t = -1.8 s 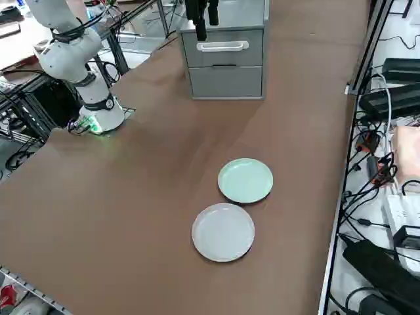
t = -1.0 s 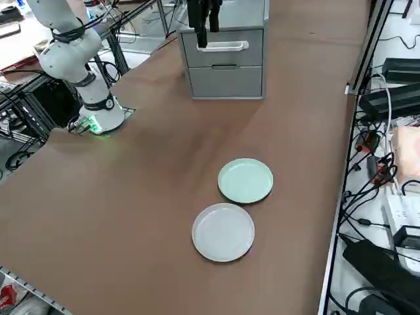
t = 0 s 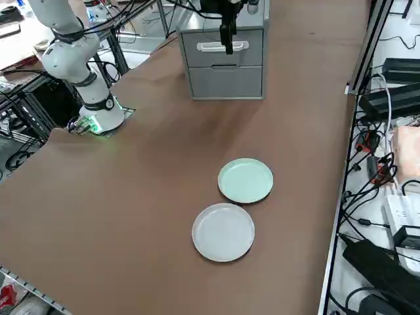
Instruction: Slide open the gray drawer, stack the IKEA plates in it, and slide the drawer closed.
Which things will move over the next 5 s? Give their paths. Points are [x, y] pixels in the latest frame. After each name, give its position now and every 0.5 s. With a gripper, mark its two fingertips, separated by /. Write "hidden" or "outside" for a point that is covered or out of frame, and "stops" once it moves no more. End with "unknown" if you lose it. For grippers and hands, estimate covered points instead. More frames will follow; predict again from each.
gray drawer with white handle: [223, 48] [223, 48] [223, 48] [223, 48] [223, 48] [223, 48] [223, 49] [222, 52] [218, 60] [216, 64] [215, 66]
gripper: [230, 53]/[234, 33] [225, 61]/[227, 40] [226, 65]/[228, 45] [226, 64]/[228, 44] [228, 63]/[229, 44] [228, 66]/[229, 47] [228, 68]/[229, 49] [227, 74]/[228, 55] [222, 92]/[222, 71] [219, 100]/[219, 79] [218, 106]/[218, 83]

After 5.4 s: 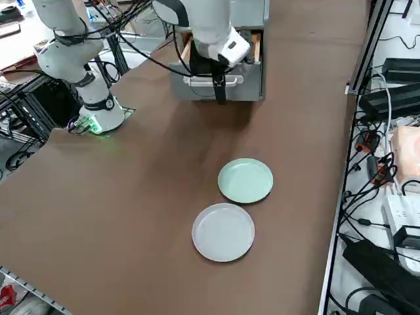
mint green plate: [245, 180] [245, 180] [245, 180] [245, 180] [245, 180] [244, 179] [243, 178] [245, 151] [247, 125] [241, 91] [235, 57]
gripper: [222, 104]/[220, 81] [223, 134]/[229, 110] [219, 164]/[234, 147] [217, 190]/[232, 175] [214, 197]/[227, 185] [218, 199]/[227, 191] [225, 195]/[225, 195] [226, 181]/[226, 181] [226, 138]/[226, 138] [216, 86]/[216, 86] [209, 57]/[209, 57]

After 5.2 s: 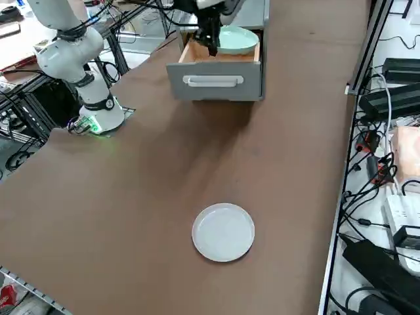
mint green plate: [232, 40] [229, 42] [228, 47] [228, 55] [228, 64] stops
gripper: [215, 51]/[215, 51] [219, 52]/[219, 52] [220, 52]/[220, 52] [223, 57]/[225, 51] [225, 55]/[232, 40] [208, 95]/[223, 76] [208, 153]/[232, 138] [200, 189]/[228, 179] [187, 217]/[214, 210] [182, 233]/[206, 228] [187, 236]/[205, 232]

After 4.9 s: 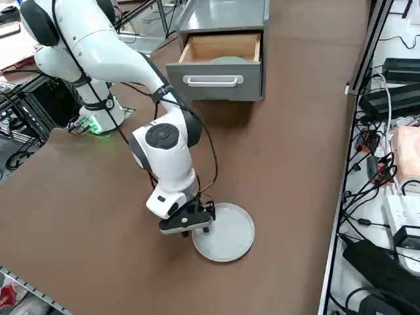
white plate: [223, 232] [225, 231] [228, 229] [239, 214] [248, 183] [247, 119] [245, 54] [236, 52] [228, 50] [219, 47] [224, 51]
gripper: [186, 235]/[206, 231] [192, 236]/[200, 234] [198, 236]/[198, 236] [209, 231]/[209, 231] [223, 194]/[223, 194] [225, 138]/[225, 138] [222, 77]/[222, 77] [221, 47]/[221, 47] [213, 55]/[213, 55] [214, 57]/[214, 57] [220, 54]/[220, 53]

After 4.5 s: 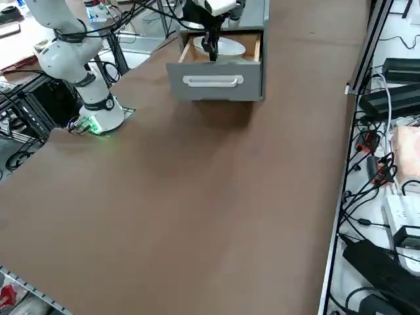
gray drawer with white handle: [215, 68] [215, 68] [215, 68] [215, 68] [215, 68] [215, 67] [217, 64] [219, 58] [222, 52] [223, 48] [223, 48]
white plate: [219, 47] [224, 51] [228, 59] [229, 64] hidden hidden hidden hidden hidden hidden hidden
gripper: [214, 57]/[214, 57] [220, 54]/[220, 53] [222, 58]/[227, 44] [221, 65]/[228, 49] [213, 94]/[215, 85] [220, 100]/[220, 100] [228, 87]/[228, 87] [232, 74]/[232, 74] [234, 63]/[234, 63] [234, 58]/[234, 58] [238, 56]/[238, 55]

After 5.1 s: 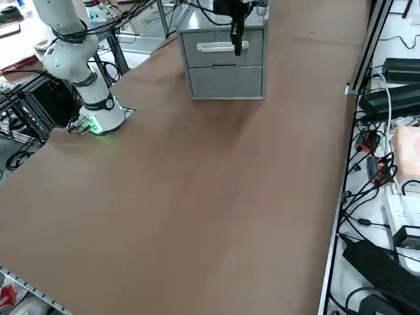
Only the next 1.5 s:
gripper: [239, 53]/[239, 52] [233, 49]/[237, 42] [222, 40]/[233, 26] [199, 34]/[213, 20]

